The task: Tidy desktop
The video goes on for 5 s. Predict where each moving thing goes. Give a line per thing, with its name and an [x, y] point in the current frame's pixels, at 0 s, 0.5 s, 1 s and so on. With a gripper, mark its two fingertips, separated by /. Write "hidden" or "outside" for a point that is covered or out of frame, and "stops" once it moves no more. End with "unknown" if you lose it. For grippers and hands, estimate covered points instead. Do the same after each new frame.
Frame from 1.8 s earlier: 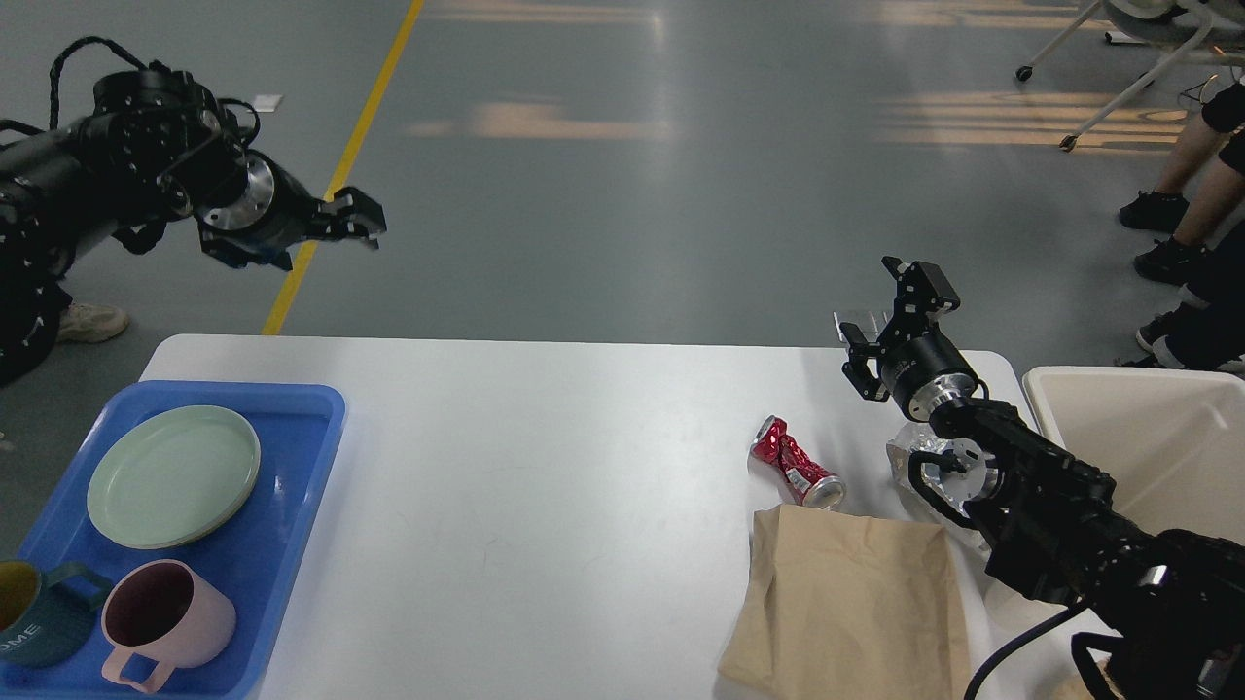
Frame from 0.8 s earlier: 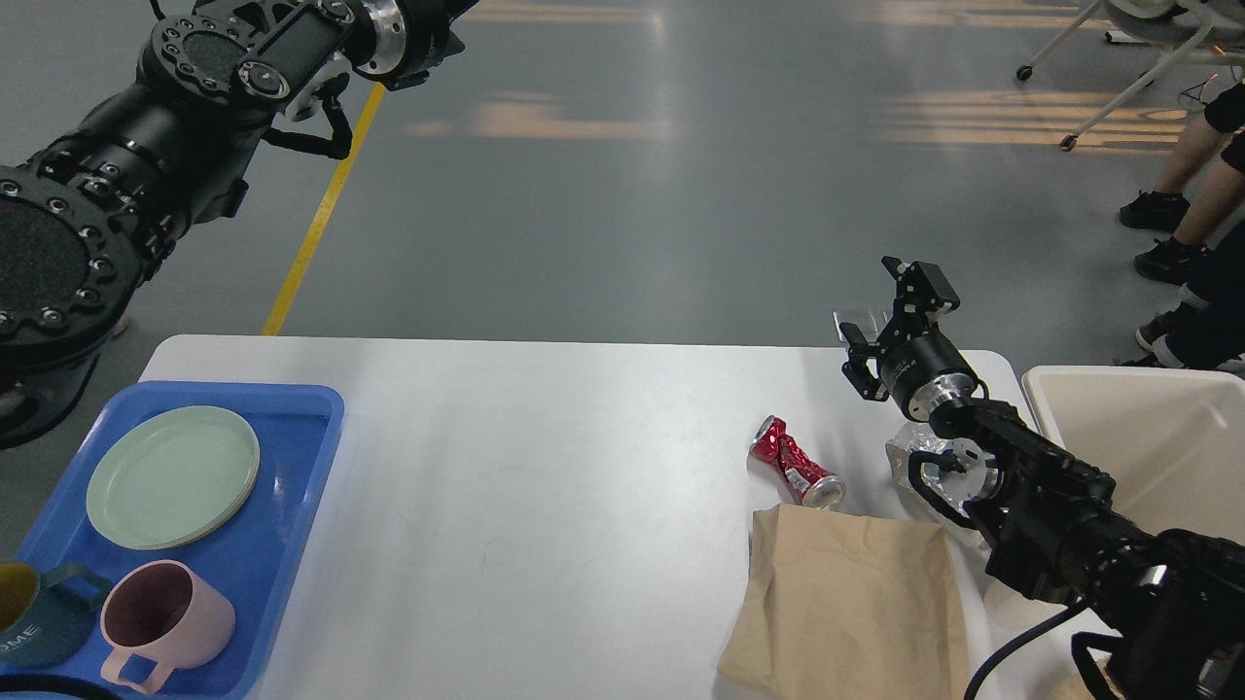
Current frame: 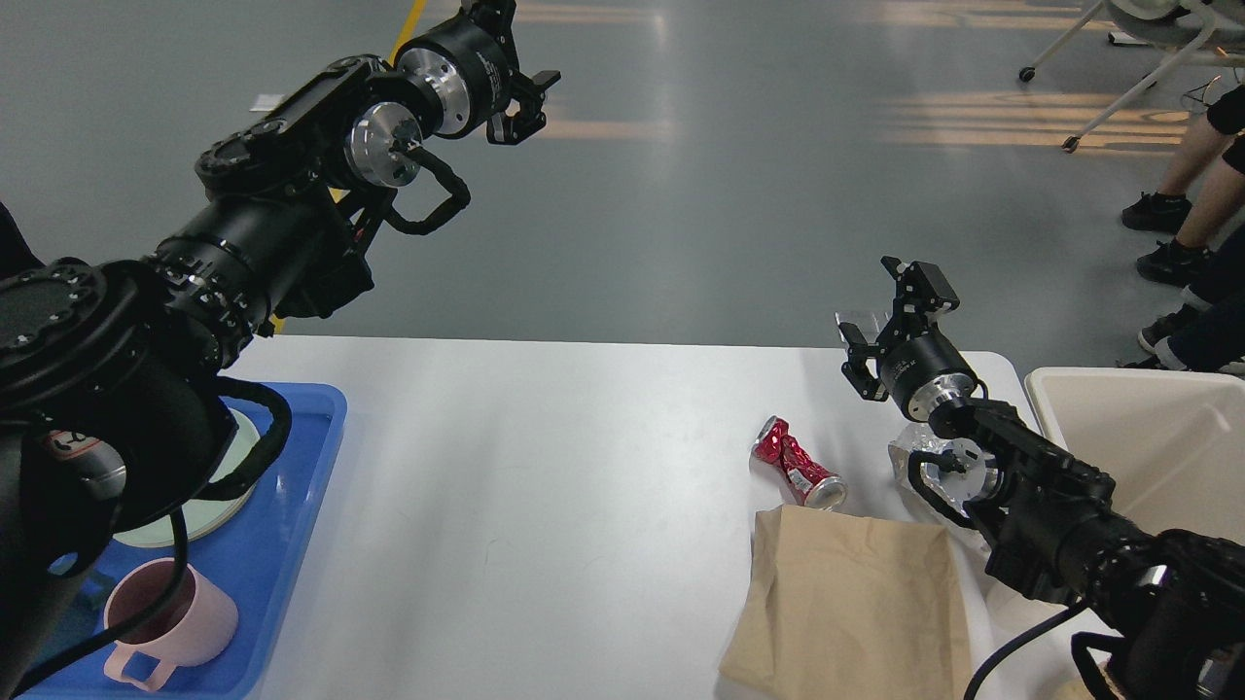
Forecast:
robot's left gripper: outside/[558, 82] [484, 157]/[514, 229] [439, 275]/[471, 339] [361, 238]/[413, 291] [310, 219]/[372, 264] stops
robot's right gripper: [886, 257]/[847, 317] [886, 257]/[847, 317] [886, 257]/[847, 317] [886, 257]/[847, 317] [886, 257]/[847, 317] [886, 257]/[847, 317] [886, 257]/[847, 317] [888, 256]/[849, 316] [1015, 175]/[943, 226] [1008, 186]/[936, 236] [1000, 210]/[931, 259]

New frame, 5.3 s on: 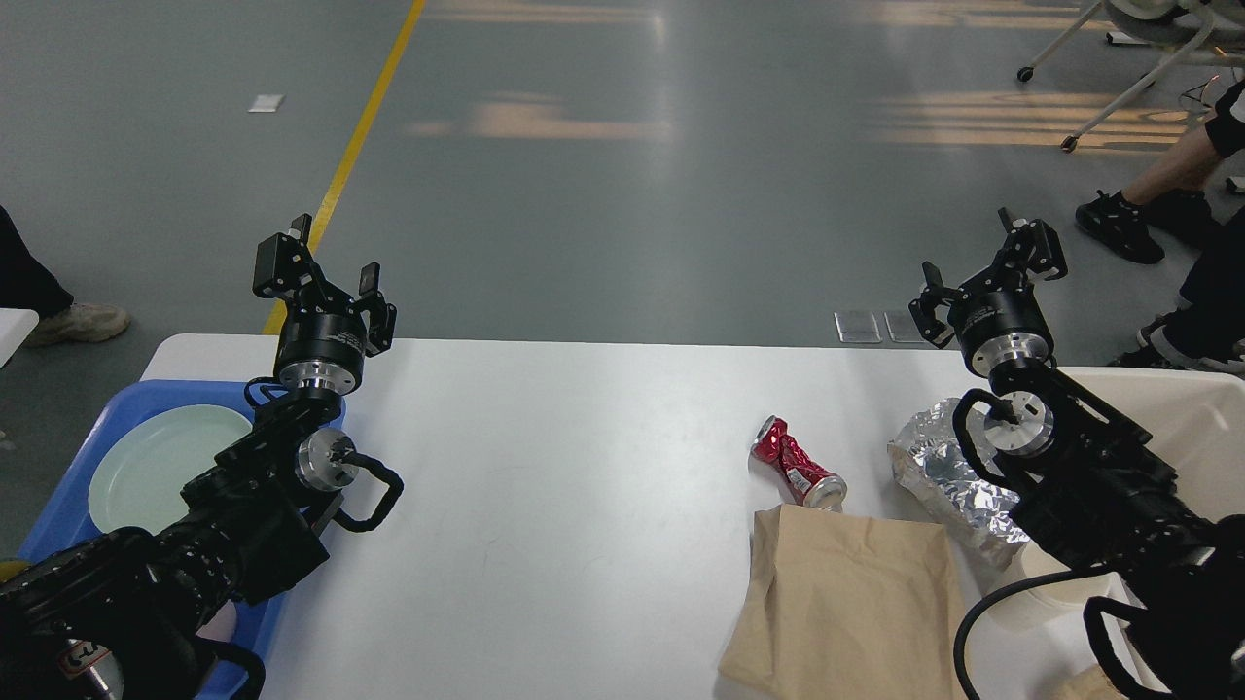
robot's right gripper: [1002, 209]/[932, 258] [1013, 184]/[943, 235] outside/[1058, 65] outside outside/[1101, 18] [1027, 230]/[1134, 219] [973, 389]/[1058, 379] [962, 461]/[1036, 451] [963, 463]/[1036, 452] [980, 451]/[1053, 438] [982, 459]/[1021, 455]

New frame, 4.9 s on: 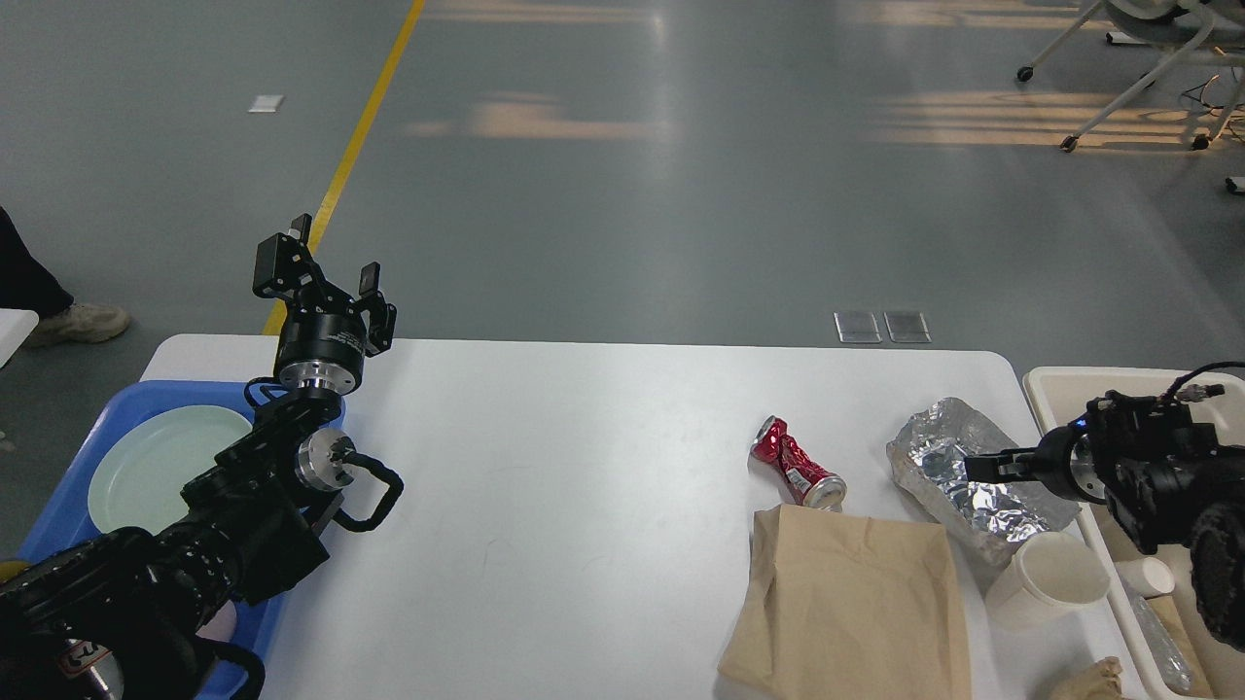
crumpled silver foil tray: [980, 482] [961, 484] [934, 451] [955, 351] [1027, 216] [1155, 210] hidden hidden hidden hidden hidden
robot's right gripper: [980, 458]/[1025, 453] [995, 462]/[1002, 461] [982, 443]/[982, 443] [972, 366]/[972, 366] [1082, 198]/[1082, 198] outside outside outside outside outside outside

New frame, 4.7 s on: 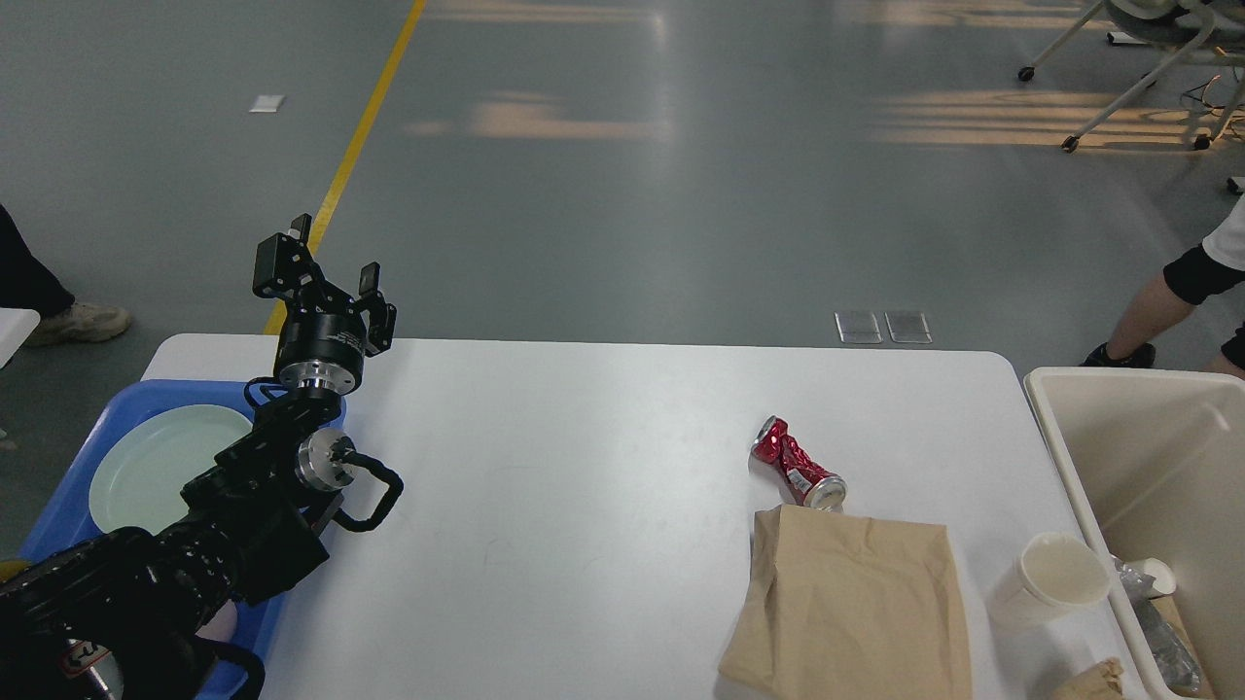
robot's right gripper: outside outside [1150, 31]/outside [748, 102]/[835, 85] [695, 345]/[766, 325] [723, 412]/[780, 368] [746, 465]/[787, 407] [777, 484]/[816, 427] [779, 504]/[821, 455] [788, 488]/[817, 461] [819, 493]/[823, 490]

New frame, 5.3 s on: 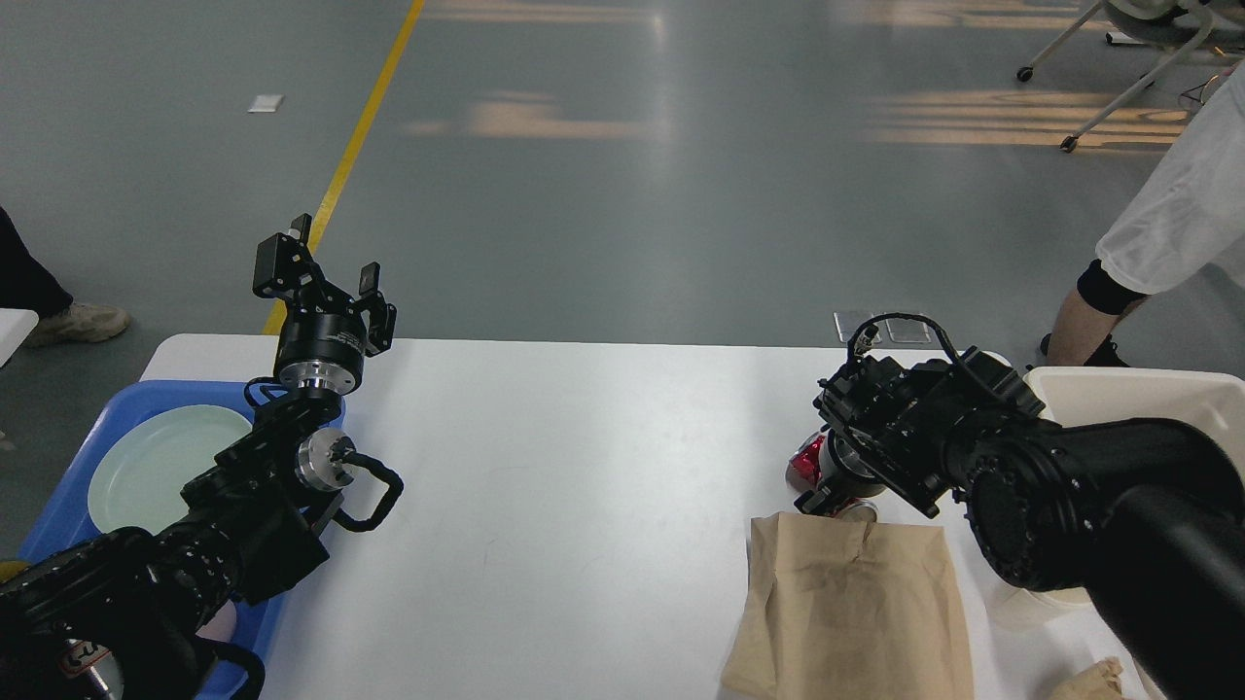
crushed red soda can: [829, 480] [821, 445] [852, 342] [1016, 243] [1222, 237] hidden hidden [1206, 550] hidden hidden hidden
robot's right gripper: [828, 497]/[828, 497] [811, 467]/[811, 467] [836, 346]/[836, 346] [911, 129]/[911, 129] outside outside outside [1222, 471]/outside outside outside [1198, 223]/outside

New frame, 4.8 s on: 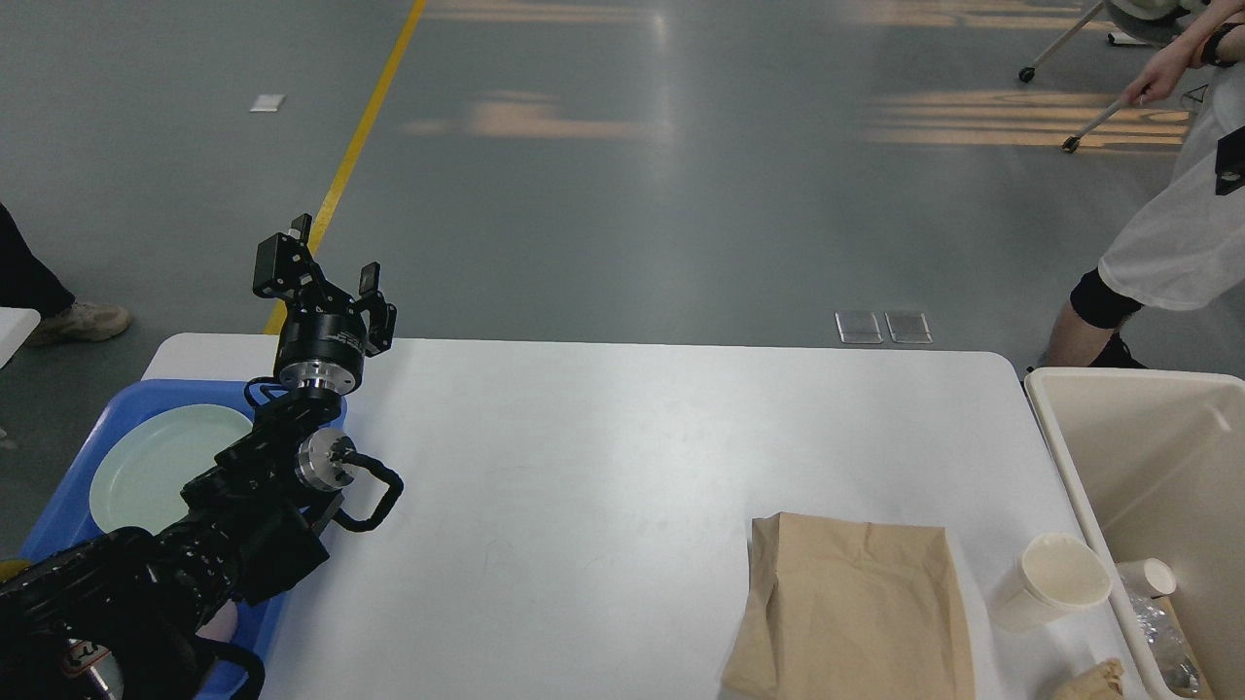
white paper cup: [1047, 581] [1047, 581] [1047, 581] [1047, 581] [1047, 581] [1047, 581] [1047, 582] [1051, 560] [1089, 465] [1153, 332] [1219, 270]
robot's right gripper: [1218, 184]/outside [1197, 245]/outside [1146, 435]/outside [1092, 489]/[1194, 532] [1079, 580]/[1174, 625] [1078, 572]/[1165, 617] [1077, 589]/[1091, 598] [1070, 599]/[1070, 599] [1108, 482]/[1108, 482] [1190, 329]/[1190, 329] outside

